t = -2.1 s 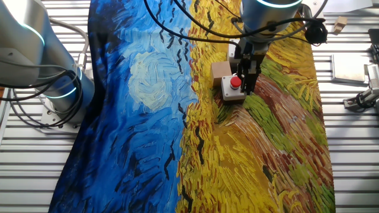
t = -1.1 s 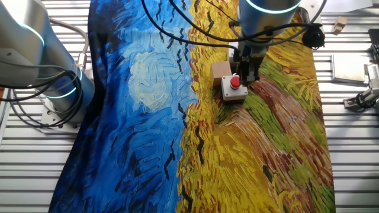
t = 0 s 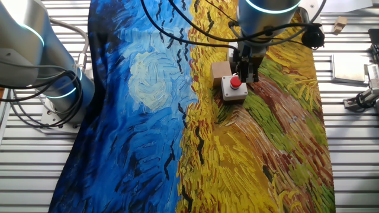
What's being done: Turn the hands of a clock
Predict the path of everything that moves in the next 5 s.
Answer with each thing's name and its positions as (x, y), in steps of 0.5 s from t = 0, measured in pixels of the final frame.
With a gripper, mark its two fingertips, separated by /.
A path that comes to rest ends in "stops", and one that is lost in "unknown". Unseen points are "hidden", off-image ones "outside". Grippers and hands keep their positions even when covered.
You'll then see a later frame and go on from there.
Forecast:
gripper: (242, 77)/(242, 77) (241, 76)/(241, 76) (241, 76)/(241, 76) (241, 77)/(241, 77) (241, 76)/(241, 76) (242, 78)/(242, 78) (242, 78)/(242, 78) (260, 74)/(260, 74) (268, 70)/(268, 70) (268, 70)/(268, 70) (270, 58)/(270, 58)

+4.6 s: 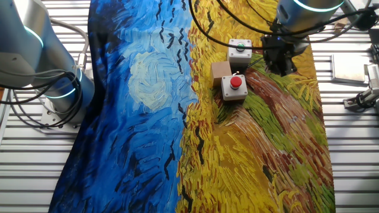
gripper: (267, 69)/(267, 69) (274, 56)/(274, 56) (276, 56)/(276, 56) (276, 56)/(276, 56) (276, 56)/(276, 56) (270, 47)/(270, 47) (264, 39)/(264, 39) (264, 39)/(264, 39) (263, 38)/(263, 38) (259, 43)/(259, 43) (258, 45)/(258, 45)

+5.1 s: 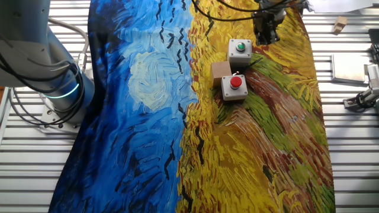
thin black clock hand: (250, 65) (250, 65) (250, 65) (250, 65) (250, 65) (251, 66) (252, 68) (252, 70) stops
gripper: (258, 45)/(258, 45) (259, 45)/(259, 45) (258, 48)/(258, 48) (258, 52)/(258, 52) (259, 52)/(259, 52) (259, 54)/(259, 54) (259, 56)/(259, 56) (261, 62)/(261, 62) (262, 72)/(262, 72) (263, 73)/(263, 73) (265, 66)/(265, 66)

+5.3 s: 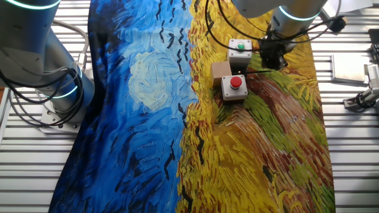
thin black clock hand: (253, 72) (253, 72) (253, 75) (253, 75) (253, 76) (253, 79) (252, 81) (250, 84) stops
gripper: (264, 67)/(264, 67) (265, 70)/(265, 70) (265, 74)/(265, 74) (265, 74)/(265, 74) (265, 78)/(265, 78) (262, 80)/(262, 80) (261, 83)/(261, 83) (258, 86)/(258, 86) (256, 88)/(256, 88) (258, 78)/(258, 78) (259, 74)/(259, 74)

